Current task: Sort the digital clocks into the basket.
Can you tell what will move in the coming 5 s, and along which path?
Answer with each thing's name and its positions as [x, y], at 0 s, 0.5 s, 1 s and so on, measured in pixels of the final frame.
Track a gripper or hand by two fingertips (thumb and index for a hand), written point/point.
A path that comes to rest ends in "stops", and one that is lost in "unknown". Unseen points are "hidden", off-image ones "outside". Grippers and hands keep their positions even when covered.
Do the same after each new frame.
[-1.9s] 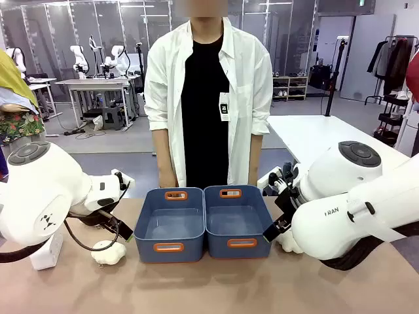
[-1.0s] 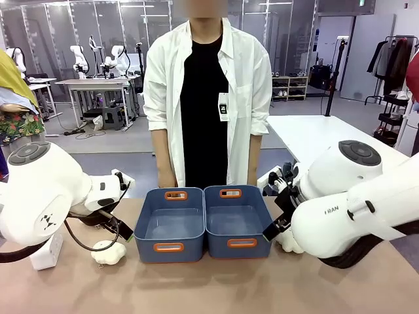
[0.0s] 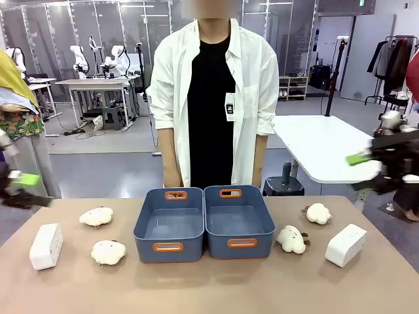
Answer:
white plush keychain: [318, 213] [318, 213] [318, 213] [318, 213] [318, 213] [316, 212] [310, 204] [292, 183] [248, 183] [235, 220] [236, 219]
hand on the left: [181, 192]/[175, 198] [183, 188]/[179, 195] [169, 190]/[166, 197] [165, 190]/[161, 198] [166, 191]/[163, 198] [181, 188]/[176, 195] [198, 182]/[194, 187] [198, 182]/[194, 187] [191, 183]/[186, 188] [184, 183]/[180, 189] [185, 186]/[180, 192]
hand on the right: [253, 191]/[255, 198] [254, 188]/[257, 195] [233, 186]/[235, 194] [238, 182]/[242, 189] [258, 184]/[270, 190] [300, 201]/[324, 208] [299, 200]/[311, 211] [284, 180]/[295, 189] [241, 175]/[244, 187] [228, 210]/[231, 223] [240, 204]/[245, 213]
robot's left gripper: [45, 184]/[58, 202] outside outside outside outside outside outside outside outside outside [26, 224]/outside
robot's right gripper: [345, 189]/[341, 164] outside outside stops

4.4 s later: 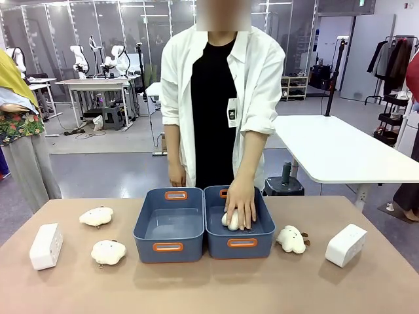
white digital clock: [46, 246] [46, 246] [46, 246] [46, 246] [46, 246] [45, 247] [43, 245] [26, 227] [40, 209] [100, 193] [139, 185]
hand on the left: [184, 183]/[179, 188] [185, 186]/[180, 191] [186, 189]/[181, 195] [187, 192]/[182, 198] [190, 184]/[185, 190] [189, 184]/[185, 191] [183, 188]/[178, 196] [178, 189]/[174, 196] [162, 192]/[153, 198] [129, 199]/[108, 204] [112, 207]/[88, 212]
hand on the right: [225, 211]/[228, 224] [238, 205]/[242, 215] [251, 200]/[256, 206] [263, 194]/[269, 196] [257, 190]/[263, 196] [261, 192]/[266, 197] [251, 190]/[257, 196] [245, 188]/[250, 195] [242, 188]/[246, 195] [243, 187]/[247, 194] [244, 185]/[249, 192]
robot's left gripper: outside [21, 223]/outside [48, 217]/[14, 228] [58, 230]/[24, 239] [61, 245]/[29, 252] [55, 247]/[35, 251] [53, 246]/[35, 249] [32, 227]/[14, 227] [38, 211]/[22, 210] [108, 182]/[95, 181] [158, 189]/[145, 189]

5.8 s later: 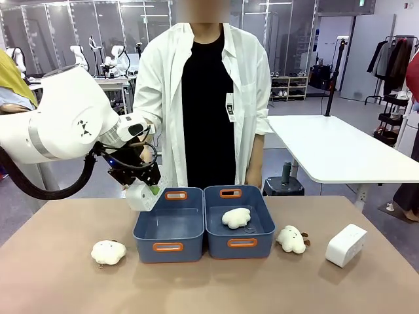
white digital clock: [147, 188] [147, 188] [147, 188] [147, 188] [147, 188] [154, 200] [162, 211] [167, 221] stops
white plush keychain: [134, 188] [171, 193] [209, 198] [238, 202] stops
hand on the left: [143, 184]/[130, 194] [178, 178]/[165, 190] [212, 173]/[199, 187] [225, 171]/[213, 185] [154, 183]/[147, 192] [166, 184]/[160, 192] [178, 184]/[172, 193] [187, 184]/[182, 193] stops
hand on the right: [246, 184]/[251, 192] [252, 187]/[256, 193] [258, 189]/[262, 194] [257, 190]/[261, 194] [231, 183]/[236, 192] [239, 185]/[244, 193] [246, 188]/[252, 195] [252, 190]/[258, 196] [252, 190]/[258, 196] [252, 189]/[258, 195] [261, 184]/[266, 190]
robot's left gripper: [157, 192]/[144, 191] [157, 192]/[144, 191] [157, 192]/[144, 191] [157, 192]/[144, 191] [158, 192]/[144, 192] [174, 198]/[159, 199] [181, 213]/[166, 214] [182, 221]/[156, 222] [183, 217]/[156, 219] stops

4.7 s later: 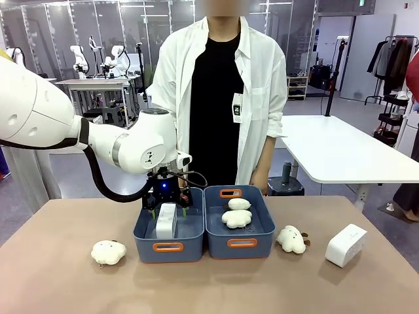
white plush keychain: [292, 239] [292, 239] [292, 239] [292, 239] [292, 239] [285, 226] [277, 211] [273, 170] [253, 194] [243, 221] [247, 222]
hand on the left: [189, 186]/[183, 194] [186, 187]/[181, 195] [184, 190]/[179, 196] [180, 190]/[175, 196] [180, 186]/[175, 193] [181, 186]/[176, 192] [183, 188]/[179, 195] [181, 190]/[177, 196] [178, 188]/[173, 196] [173, 187]/[168, 194] [167, 189]/[163, 196]
hand on the right: [251, 188]/[257, 195] [268, 182]/[272, 186] [274, 192]/[284, 198] [289, 217]/[306, 228] [279, 225]/[294, 238] [275, 220]/[287, 227] [268, 206]/[277, 211] [264, 161]/[277, 171] [243, 184]/[254, 198] [228, 201]/[236, 214] [238, 182]/[244, 187]
robot's left gripper: [184, 215]/[157, 217] [184, 206]/[156, 210] [138, 180]/[115, 201] [44, 168]/[41, 202] [16, 189]/[18, 220] stops
robot's right gripper: outside outside outside outside outside outside outside outside outside [404, 197]/[386, 168] [406, 193]/[379, 167]

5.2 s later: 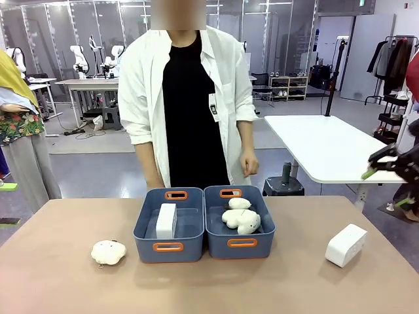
white digital clock: [346, 245] [346, 245] [346, 245] [346, 245] [344, 245] [351, 243] [312, 186] [273, 183] [293, 166] [397, 141] hidden
white plush keychain: [108, 253] [108, 253] [108, 253] [108, 253] [108, 253] [108, 253] [108, 253] [118, 239] [147, 196] [224, 173] [245, 213]
hand on the left: [164, 190]/[160, 198] [165, 191]/[161, 199] [166, 192]/[162, 200] [179, 191]/[175, 198] [172, 188]/[166, 194] [123, 190]/[118, 197] [121, 233]/[100, 244] [128, 231]/[117, 247] [155, 187]/[144, 206] [227, 161]/[227, 178] [255, 204]/[254, 222]
hand on the right: [245, 175]/[249, 174] outside outside [269, 192]/[271, 198] [247, 188]/[253, 196] [266, 193]/[268, 200] [256, 184]/[258, 188] outside outside [263, 184]/[264, 191] outside
robot's right gripper: [394, 201]/[365, 176] [375, 230]/[345, 207] [367, 249]/[335, 228] [361, 253]/[330, 235] [351, 256]/[329, 243] [357, 254]/[339, 245] [317, 195]/[301, 189] [261, 198]/[248, 190] [293, 177]/[283, 168] [414, 155]/[410, 140] outside

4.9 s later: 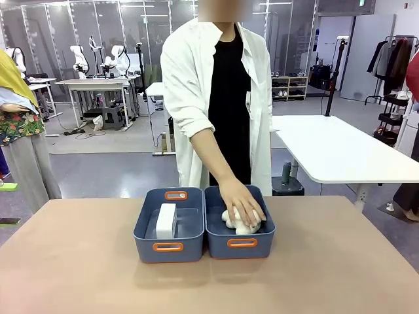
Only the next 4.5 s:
white digital clock: hidden hidden [390, 155] [278, 167] [225, 180] [204, 199] [187, 215] [183, 221] [181, 224] [182, 224]
hand on the left: [255, 205]/[257, 224] [255, 200]/[244, 210] [188, 182]/[182, 187] [147, 194]/[142, 201] [182, 187]/[177, 195] [181, 186]/[176, 194] stops
hand on the right: outside outside [253, 181]/[255, 186] [243, 182]/[248, 189] [242, 179]/[246, 186] outside outside outside outside outside
robot's right gripper: outside outside [385, 167]/[379, 154] [276, 179]/[263, 170] [225, 187]/[210, 179] [196, 203]/[181, 197] [189, 219]/[174, 214] [194, 220]/[168, 212] [194, 216]/[167, 207] [195, 216]/[168, 207]

